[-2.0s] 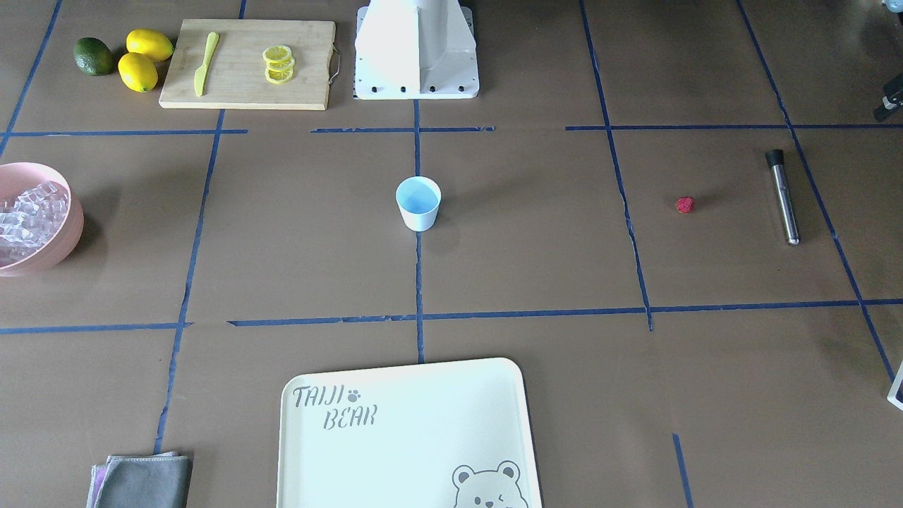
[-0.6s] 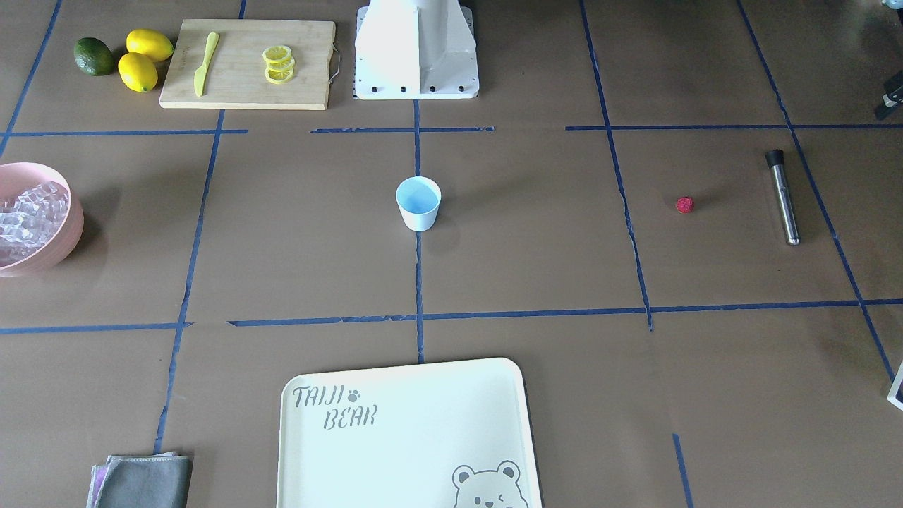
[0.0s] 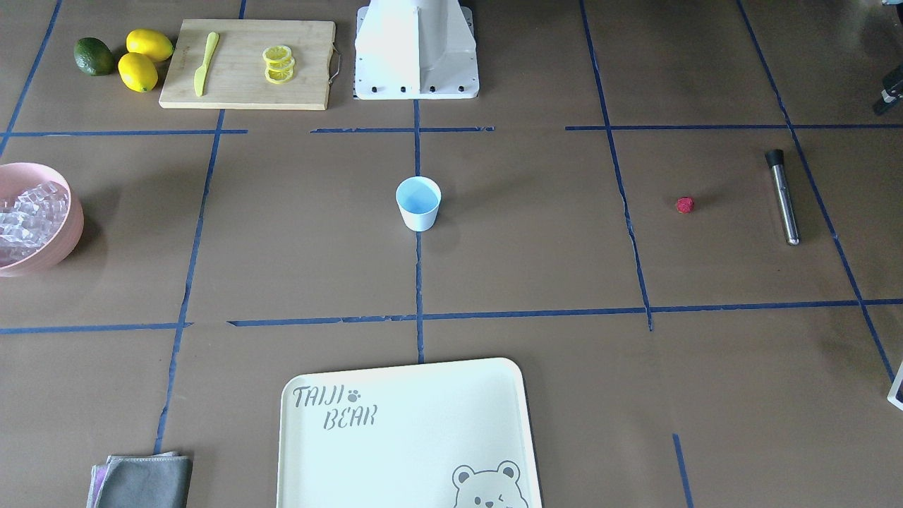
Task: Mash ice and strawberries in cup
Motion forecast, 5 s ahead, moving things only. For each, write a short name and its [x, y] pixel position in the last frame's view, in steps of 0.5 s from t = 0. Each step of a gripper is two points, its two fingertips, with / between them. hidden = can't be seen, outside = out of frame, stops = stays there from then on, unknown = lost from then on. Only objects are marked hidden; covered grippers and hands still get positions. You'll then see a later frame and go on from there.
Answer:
clear ice cube: [39, 209] [39, 209] [40, 209] [40, 208] [41, 208] [41, 206] [40, 198] [38, 190] [115, 182] [222, 175] [318, 171]
robot's right gripper: outside [35, 221]/outside [41, 219]/[2, 211] [38, 213]/outside [44, 207]/[6, 197] [46, 208]/[21, 201] [39, 209]/[21, 204] [40, 198]/[27, 195] [90, 172]/[77, 172] [222, 163]/[210, 164] [346, 170]/[334, 170]

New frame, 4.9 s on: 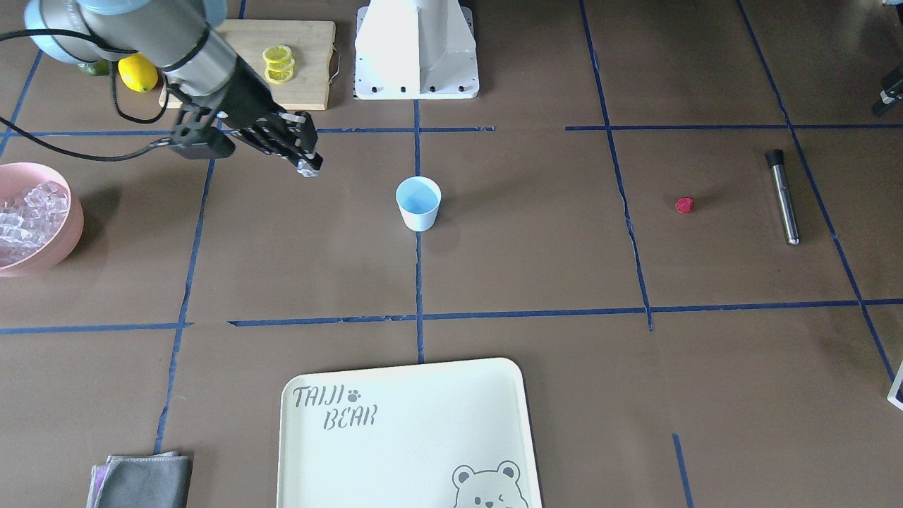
clear ice cube: [306, 169] [361, 178] [414, 187] [419, 209] stops
robot's right gripper: [319, 165]/[306, 166] [413, 185]/[400, 184] [425, 185]/[412, 183] [432, 187]/[391, 183] [294, 195]/[248, 192] [112, 193]/[59, 200] [19, 205]/outside [24, 209]/outside [32, 208]/outside [36, 210]/outside [28, 215]/[5, 218]

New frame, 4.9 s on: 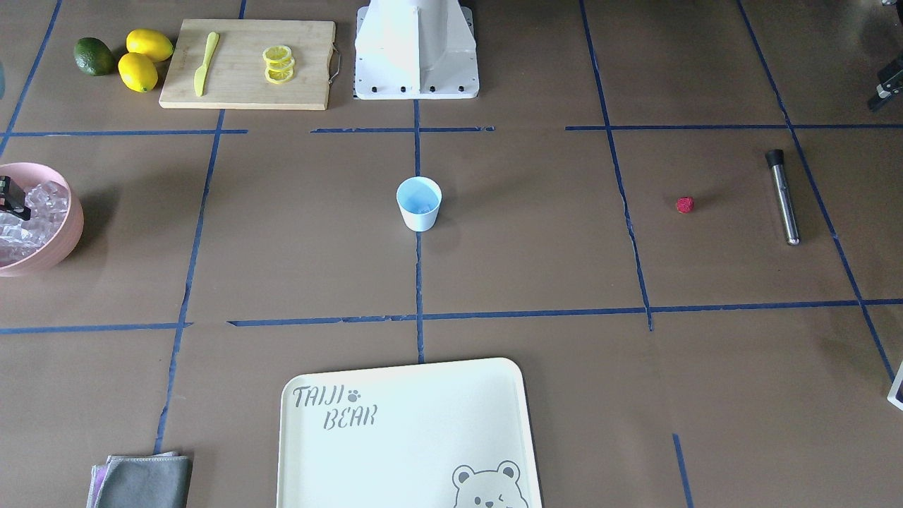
clear ice cube: [25, 216] [106, 192] [187, 168] [267, 144] [330, 158] [391, 174] [426, 188] [421, 201] stops
robot's right gripper: [32, 214]/outside [31, 204]/[15, 207] [93, 155]/[77, 158] [270, 139]/[255, 140] [405, 153]/[390, 152] [436, 173]/[422, 172] [445, 176]/[416, 174] [393, 181]/[345, 178] [246, 189]/[195, 190] [139, 205]/[83, 212] [52, 226]/outside

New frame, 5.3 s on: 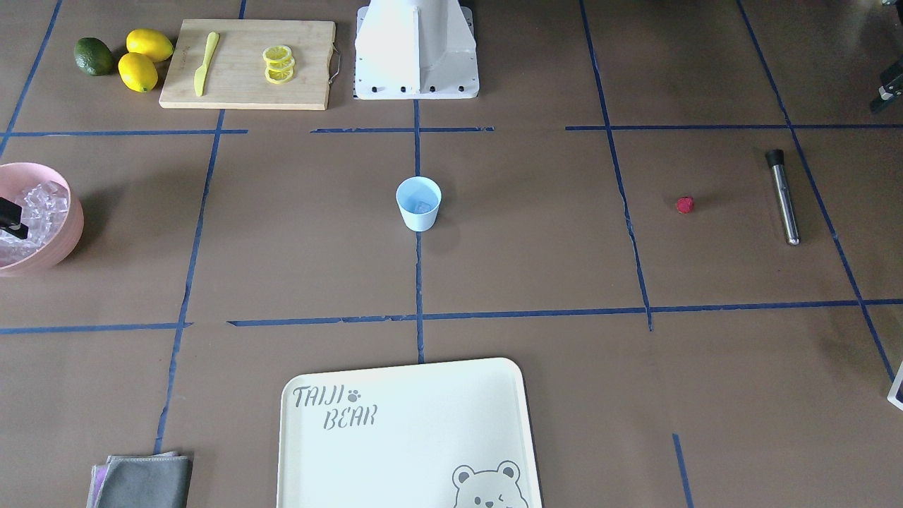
clear ice cube: [30, 230] [30, 230] [30, 230] [30, 230] [30, 230] [79, 203] [141, 170] [232, 174] [328, 185] [419, 195] [420, 198]
robot's right gripper: [27, 233]/outside [20, 230]/outside [25, 231]/outside [39, 231]/outside [36, 232]/[14, 235] [43, 209]/[27, 212] [136, 171]/[120, 173] [308, 152]/[293, 152] [409, 178]/[394, 177] [428, 194]/[414, 193] [436, 192]/[403, 189]

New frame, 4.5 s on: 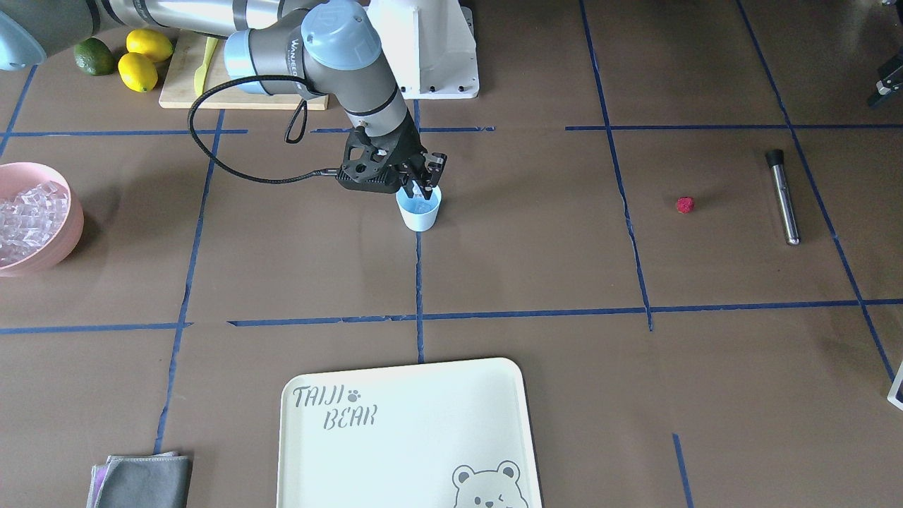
red strawberry: [684, 205] [684, 205] [684, 205] [684, 205] [684, 205] [684, 205] [675, 206] [665, 207] [656, 209] [529, 190] [463, 181]
robot's left gripper: outside/[870, 106] outside/[865, 107] [851, 142]/[802, 132] [751, 188]/[705, 184] [714, 209]/[671, 208] [705, 207]/[662, 207] [702, 207]/[661, 208] [691, 210]/[666, 210] [663, 212]/[649, 212] [539, 203]/[525, 202] [435, 178]/[419, 176]
robot's right gripper: [428, 194]/[414, 193] [436, 192]/[404, 189] [381, 179]/[332, 174] [262, 179]/[211, 177] [209, 167]/[157, 168] [207, 167]/[155, 168] [206, 167]/[155, 168] [206, 166]/[155, 167] [206, 166]/[154, 167] [201, 165]/[149, 165] [190, 162]/[138, 161]

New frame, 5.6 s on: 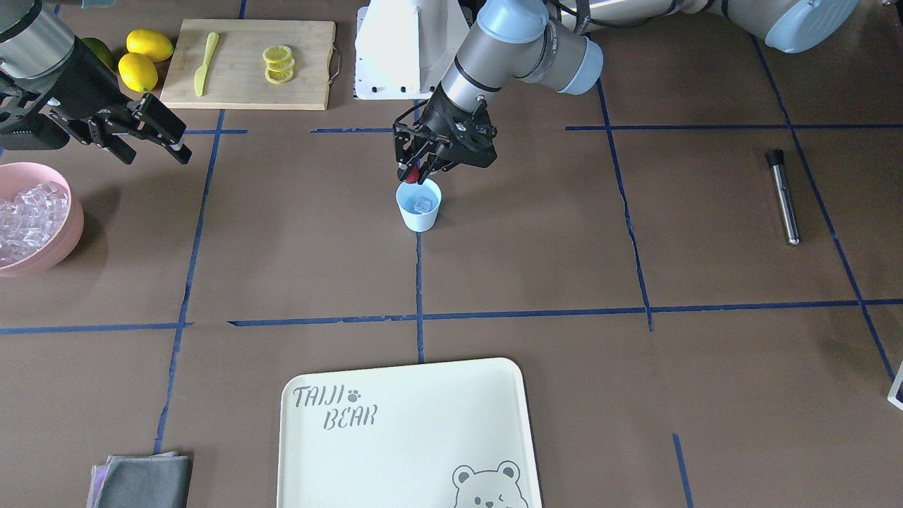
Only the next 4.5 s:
red strawberry: [411, 175] [412, 197] [412, 206] stops
robot's left gripper: [414, 185]/[398, 182] [416, 189]/[398, 186] [439, 195]/[397, 187] [559, 236]/[516, 227] [721, 237]/[678, 228] [791, 220]/[747, 216] [805, 211]/[765, 209] [800, 212]/[763, 212] stops
robot's right gripper: [187, 159]/[136, 159] [187, 158]/[136, 159] [186, 158]/[135, 159] [163, 161]/[111, 163] [156, 164]/[103, 165] [146, 166]/[92, 167] [140, 168]/[85, 169] stops

